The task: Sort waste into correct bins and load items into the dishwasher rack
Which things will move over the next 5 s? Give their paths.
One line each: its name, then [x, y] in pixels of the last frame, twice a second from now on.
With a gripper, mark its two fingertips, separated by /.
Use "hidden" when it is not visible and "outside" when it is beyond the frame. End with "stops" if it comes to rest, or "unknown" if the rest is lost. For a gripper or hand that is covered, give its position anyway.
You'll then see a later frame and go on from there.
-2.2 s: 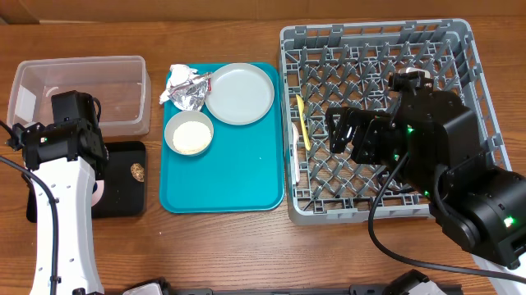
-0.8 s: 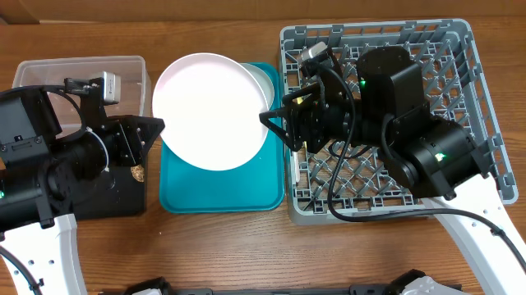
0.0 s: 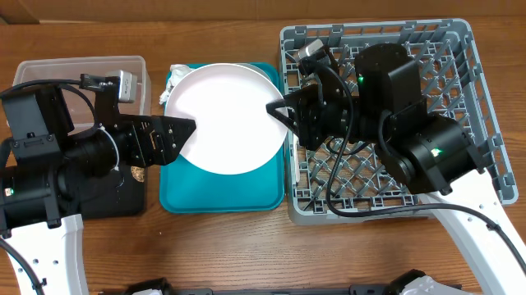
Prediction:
pink plate: [226, 119] [337, 81] [402, 66] [401, 78] [397, 89] [398, 93] stops
robot's left gripper: [158, 122]/[193, 123] [144, 110]/[185, 115] [135, 118]/[182, 128] [131, 119]/[180, 129] [132, 123]/[180, 131] [131, 127]/[179, 131] [198, 108]/[222, 98] [218, 111]/[230, 102] [218, 120]/[227, 109] [214, 121]/[222, 111] [212, 122]/[223, 109]
robot's right gripper: [271, 107]/[273, 106] [366, 91]/[369, 91] [447, 78]/[450, 79] [431, 80]/[434, 80] [406, 86]/[434, 85] [376, 66]/[413, 70] [362, 80]/[394, 86] [362, 89]/[392, 96] [361, 92]/[390, 98] stops

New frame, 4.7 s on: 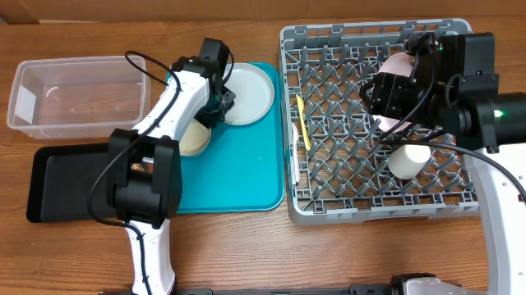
grey plate: [239, 93] [239, 93] [241, 96] [241, 98] [233, 88] [228, 70] [259, 78] [273, 85] [319, 82] [391, 82] [396, 85]
silver and red foil wrapper: hidden hidden hidden hidden hidden [192, 93] hidden hidden [203, 89] stops
robot's left gripper: [213, 121]/[221, 111] [214, 121]/[223, 111] [218, 126]/[223, 119] [217, 119]/[217, 119] [199, 105]/[200, 105] [183, 78]/[183, 78] [211, 79]/[211, 79] [224, 81]/[224, 81] [188, 73]/[238, 86] [146, 83]/[207, 100] [148, 89]/[208, 105]
robot's right gripper: [361, 92]/[389, 98] [361, 93]/[389, 99] [361, 94]/[389, 100] [361, 94]/[389, 100] [361, 94]/[389, 100] [339, 87]/[360, 91] [323, 90]/[336, 81] [315, 86]/[318, 84] [358, 87]/[360, 86] [439, 94]/[441, 95] [414, 93]/[415, 93]

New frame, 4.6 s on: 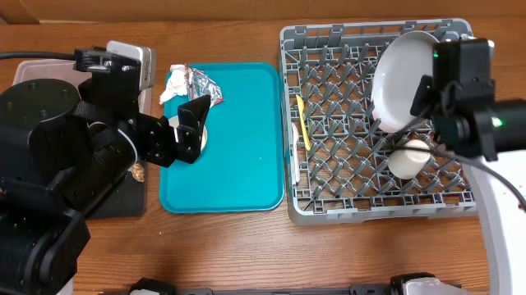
grey plate: [406, 82] [393, 86] [380, 89] [375, 91] stops
robot's left gripper: [147, 83]/[208, 99] [148, 92]/[208, 108] [152, 98]/[210, 112] [138, 117]/[195, 119] [172, 125]/[208, 122] [158, 139]/[184, 130] [183, 137]/[208, 133] [191, 137]/[216, 134] [194, 130]/[216, 130] [181, 149]/[205, 149] [167, 160]/[190, 149]
robot's right gripper: [442, 93]/[444, 94] [412, 93]/[414, 93] [391, 88]/[417, 87] [344, 83]/[373, 81] [329, 98]/[353, 98] [341, 97]/[367, 101] [343, 102]/[370, 105] [345, 101]/[372, 105] [345, 102]/[372, 105] [345, 104]/[372, 108] [346, 106]/[373, 110]

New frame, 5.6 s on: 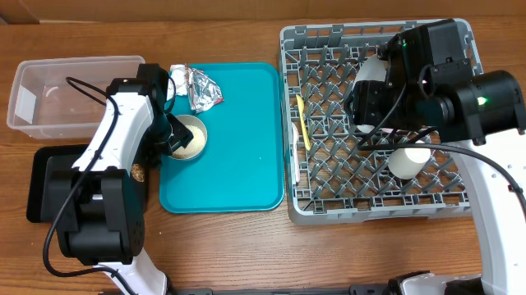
small grey bowl: [182, 137] [182, 137] [181, 137] [180, 137] [151, 142] [112, 157] [90, 164] [84, 167] [82, 168] [108, 140] [144, 102]
white rice: [186, 141] [186, 141] [184, 141] [183, 140] [152, 146] [110, 165] [91, 189] [87, 196] stops
robot's left gripper: [162, 164]/[184, 146] [185, 140]/[213, 130] [197, 137]/[218, 134] [204, 134]/[205, 134] [182, 129]/[182, 129] [121, 137]/[121, 137] [97, 157]/[97, 157] [83, 166]/[83, 166] [79, 165]/[79, 165] [78, 164]/[78, 164] [125, 150]/[125, 150]
robot's right gripper: [346, 107]/[373, 110] [346, 107]/[373, 111] [359, 101]/[390, 107] [446, 89]/[490, 122] [444, 88]/[488, 122] [444, 90]/[488, 123] [443, 95]/[487, 129] stops

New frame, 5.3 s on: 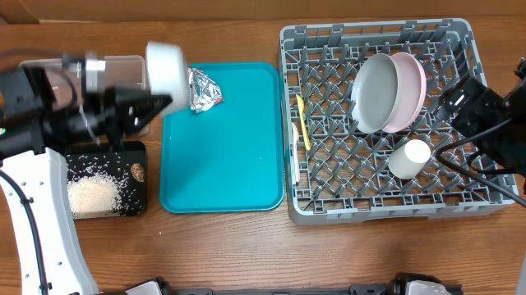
small grey bowl: [168, 77] [209, 42] [275, 52] [316, 64] [318, 80] [321, 87] [317, 94] [315, 95] [309, 95] [302, 96] [303, 95]
robot's left gripper: [169, 94]/[169, 94] [256, 43]/[256, 43] [315, 56]/[315, 56] [320, 62]/[320, 62] [319, 74]/[319, 74] [325, 84]/[325, 84] [320, 86]/[323, 84] [301, 87]/[303, 84] [281, 96]/[286, 91] [266, 103]/[272, 100] [216, 110]/[231, 105]
robot's right gripper: [443, 97]/[487, 130] [442, 97]/[487, 131] [442, 99]/[486, 132] [440, 105]/[485, 138] [440, 106]/[485, 140] [440, 108]/[484, 142] [439, 109]/[484, 142] [439, 109]/[484, 143] [439, 111]/[484, 144] [439, 110]/[484, 144] [436, 102]/[481, 133]

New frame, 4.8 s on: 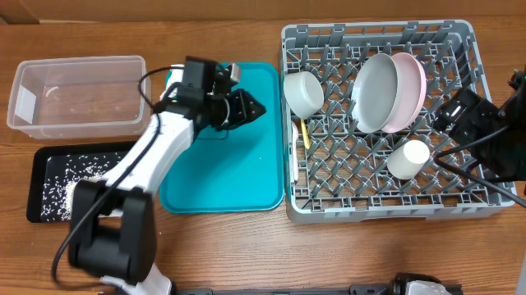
silver and red foil wrapper: hidden [203, 89] [203, 89] [198, 83] [173, 63] [140, 85] [106, 107] [106, 107] [106, 107] [106, 107] hidden
crumpled white napkin: [175, 83] [175, 83] hidden hidden [182, 86] hidden hidden hidden hidden [121, 118] hidden
robot's left gripper: [256, 112]/[263, 109] [166, 110]/[194, 102] [182, 97]/[208, 92] [198, 98]/[199, 98] [140, 67]/[141, 67] [132, 78]/[158, 72] [177, 80]/[206, 79] [190, 88]/[192, 87] [158, 71]/[159, 71] [108, 105]/[132, 97] [93, 116]/[150, 105]
robot's right gripper: [439, 111]/[484, 144] [402, 84]/[443, 99] [381, 85]/[418, 100] [379, 91]/[416, 108] [380, 99]/[418, 117] [383, 97]/[422, 115] [384, 97]/[423, 115] [385, 97]/[425, 115] [384, 102]/[424, 120] [384, 105]/[423, 123] [398, 110]/[443, 116]

